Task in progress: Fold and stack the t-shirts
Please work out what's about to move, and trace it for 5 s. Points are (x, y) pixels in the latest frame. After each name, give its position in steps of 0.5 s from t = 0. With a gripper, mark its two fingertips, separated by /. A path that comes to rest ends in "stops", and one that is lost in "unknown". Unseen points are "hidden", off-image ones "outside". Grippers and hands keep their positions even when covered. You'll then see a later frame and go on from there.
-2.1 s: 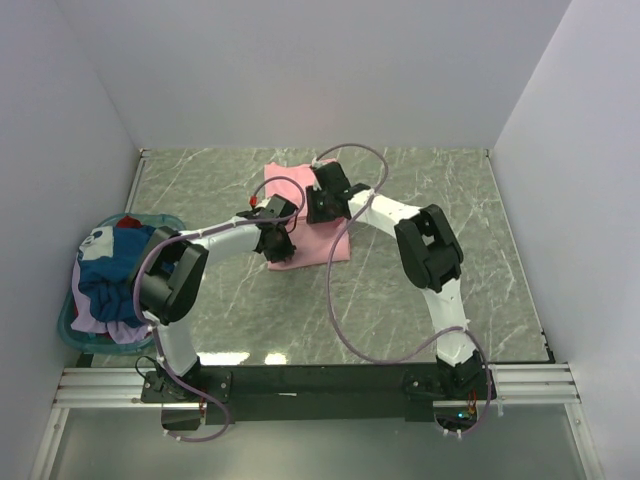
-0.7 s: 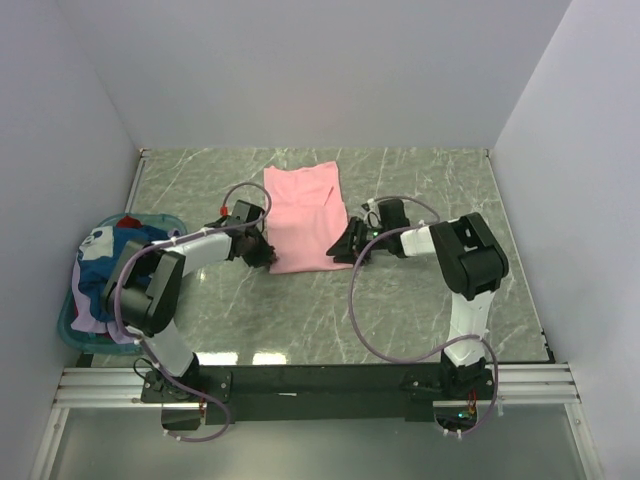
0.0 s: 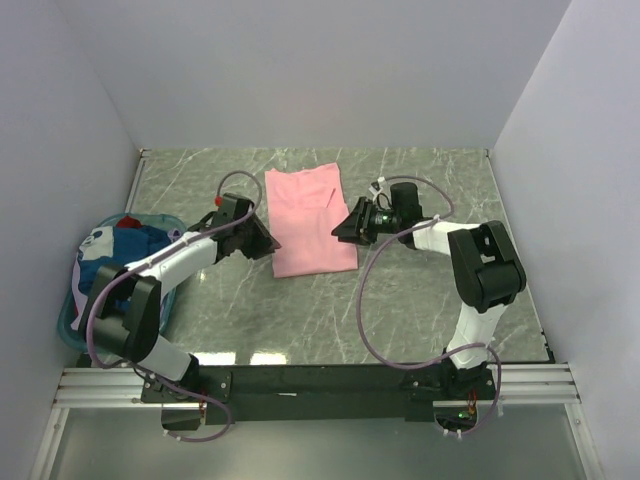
robot's left gripper: (275, 251)/(280, 247) (282, 278)/(285, 276) (270, 250)/(274, 247) (269, 225)/(273, 222) (253, 229)/(263, 220) (252, 270)/(272, 262) (257, 279)/(270, 275) (264, 277)/(271, 275) (271, 278)/(271, 278) stops
robot's right gripper: (331, 233)/(337, 238) (333, 256)/(338, 262) (333, 231)/(338, 236) (327, 211)/(331, 217) (336, 204)/(342, 211) (341, 247)/(360, 251) (344, 266)/(361, 267) (344, 270)/(360, 272) (341, 268)/(352, 269) (343, 267)/(351, 268) (347, 268)/(356, 269)

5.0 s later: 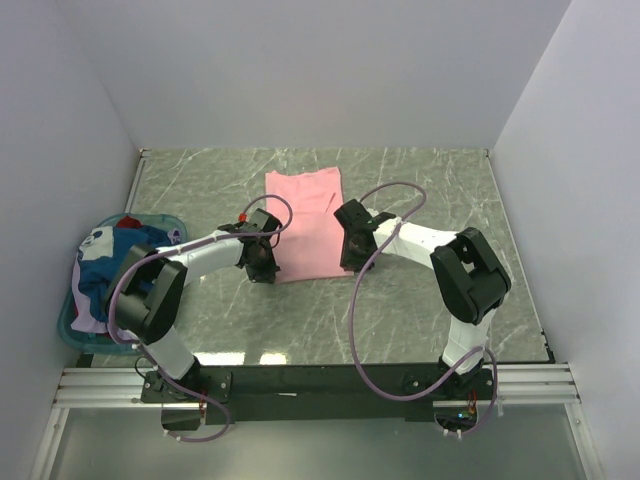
pink t-shirt: (307, 226) (308, 227) (310, 241) (313, 264) (314, 267) (313, 259) (314, 251) (314, 246) stops
robot's left gripper: (273, 281)/(273, 281) (273, 282)/(273, 282) (271, 295)/(271, 295) (269, 336)/(269, 336) (269, 293)/(269, 293) (264, 261)/(264, 261) (268, 241)/(268, 241) (266, 238)/(266, 238) (267, 233)/(267, 233) (252, 239)/(271, 229) (258, 227)/(279, 217)
robot's right gripper: (347, 268)/(357, 270) (346, 271)/(351, 271) (351, 285)/(351, 285) (364, 327)/(364, 327) (359, 286)/(359, 286) (354, 254)/(354, 254) (351, 231)/(351, 231) (344, 224)/(344, 224) (340, 218)/(340, 218) (337, 219)/(346, 220) (327, 206)/(336, 207)

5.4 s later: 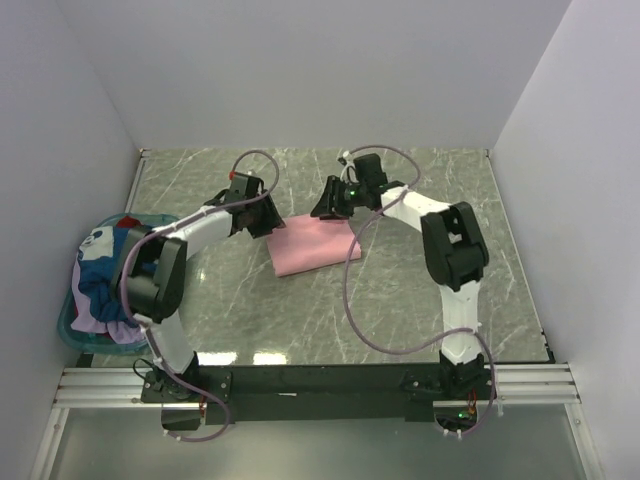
robot's left gripper: (272, 231)/(284, 225) (271, 222)/(285, 212) (281, 203)/(297, 192) (288, 261)/(292, 257) (276, 257)/(281, 251) (280, 279)/(281, 277) (279, 281)/(280, 280) (272, 275)/(273, 274) (283, 220)/(284, 218) (269, 230)/(270, 228) (229, 215)/(249, 198)
robot's right gripper: (311, 215)/(319, 217) (322, 210)/(328, 215) (319, 195)/(324, 201) (318, 241)/(322, 247) (320, 232)/(324, 237) (287, 257)/(292, 262) (301, 249)/(305, 255) (320, 244)/(324, 249) (323, 195)/(327, 200) (337, 207)/(340, 213) (357, 201)/(368, 210)

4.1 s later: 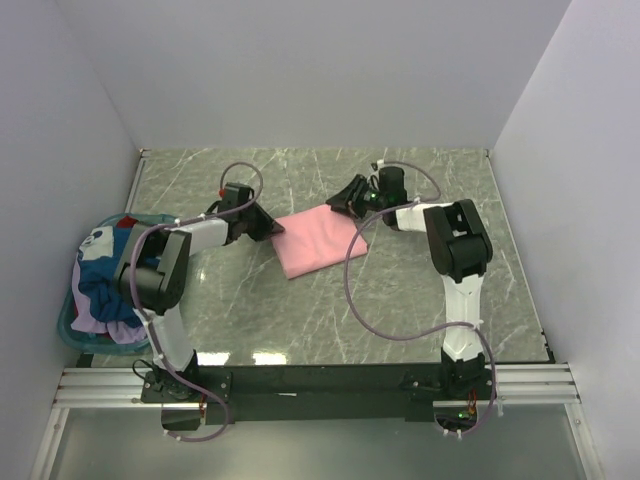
pink t-shirt: (317, 240) (315, 239) (314, 238) (313, 238) (313, 238) (320, 229) (341, 211) (396, 189) (434, 174) (460, 165) (461, 166)
robot's left gripper: (282, 229)/(283, 228) (267, 230)/(270, 226) (212, 212)/(237, 193) (174, 240)/(200, 220) (172, 239)/(199, 220) (173, 239)/(199, 220) (174, 240)/(200, 221) (175, 241)/(202, 223) stops
robot's right gripper: (327, 202)/(331, 207) (339, 207)/(343, 213) (360, 215)/(372, 226) (337, 244)/(347, 260) (326, 253)/(332, 268) (327, 256)/(327, 256) (350, 225)/(350, 225) (407, 199)/(407, 199) (450, 191)/(450, 191) (466, 181)/(466, 181) (466, 186)/(467, 202)

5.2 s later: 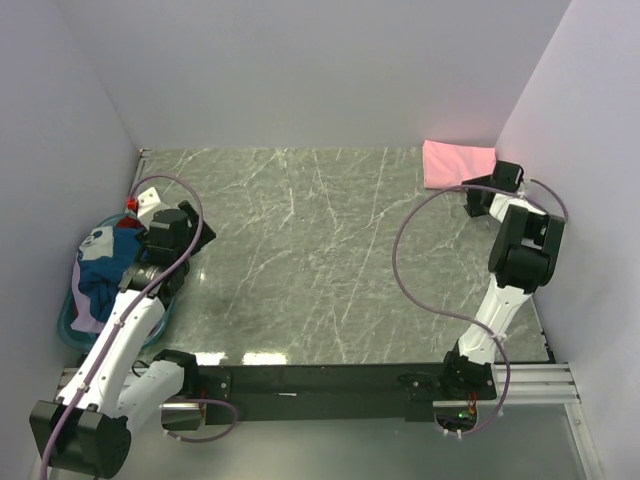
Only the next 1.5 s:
robot's left gripper: (177, 242)/(204, 224) (174, 242)/(203, 223) (129, 247)/(158, 220) (132, 273)/(161, 249)
robot's right gripper: (460, 188)/(464, 204) (410, 179)/(429, 193) (481, 207)/(512, 220) (467, 242)/(499, 254)

